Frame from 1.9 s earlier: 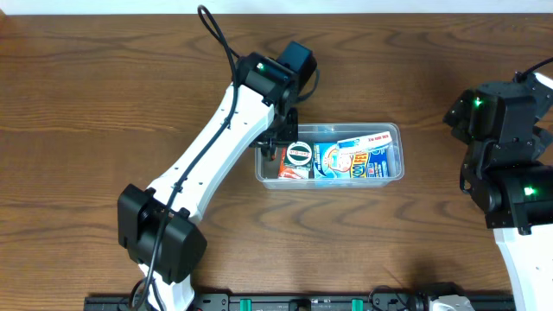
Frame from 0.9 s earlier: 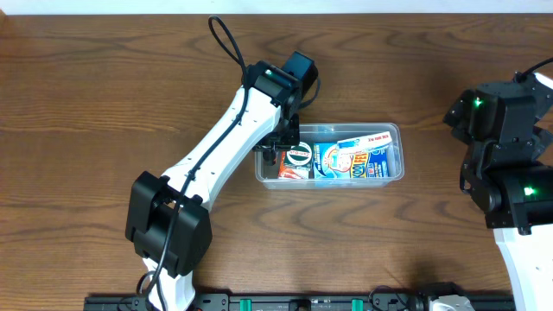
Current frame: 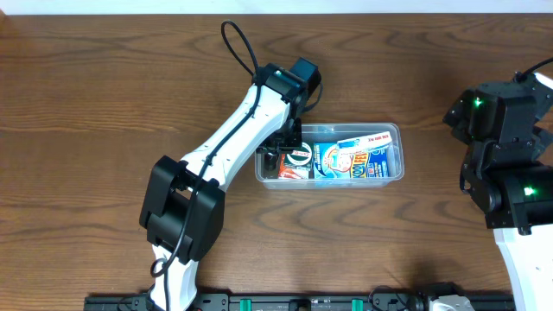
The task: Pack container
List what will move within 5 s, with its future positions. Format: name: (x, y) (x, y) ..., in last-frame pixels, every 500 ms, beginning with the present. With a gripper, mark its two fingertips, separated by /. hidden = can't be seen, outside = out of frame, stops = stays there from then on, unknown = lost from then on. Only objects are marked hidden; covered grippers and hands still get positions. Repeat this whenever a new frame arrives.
robot's left gripper: (274, 155)/(285, 155) (270, 158)/(289, 159) (268, 159)/(293, 160) (269, 157)/(294, 159) (270, 151)/(296, 155) (240, 127)/(289, 135) (216, 144)/(268, 155) (203, 108)/(259, 115) (132, 125)/(187, 113) (132, 153)/(177, 141) (139, 175)/(179, 164)

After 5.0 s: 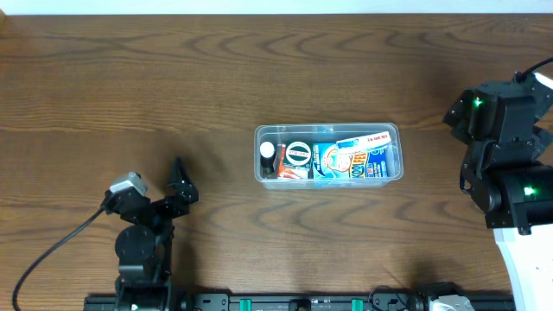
robot's left gripper: (139, 175)/(179, 164) (142, 179)/(185, 173) (147, 180)/(191, 177) stops
robot's right gripper: (474, 96)/(523, 126) (474, 96)/(523, 126) (474, 96)/(524, 126) (474, 96)/(523, 126) (474, 96)/(523, 126) (493, 125)/(543, 160) (448, 175)/(493, 193) (401, 170)/(443, 170) (395, 176)/(439, 172) stops

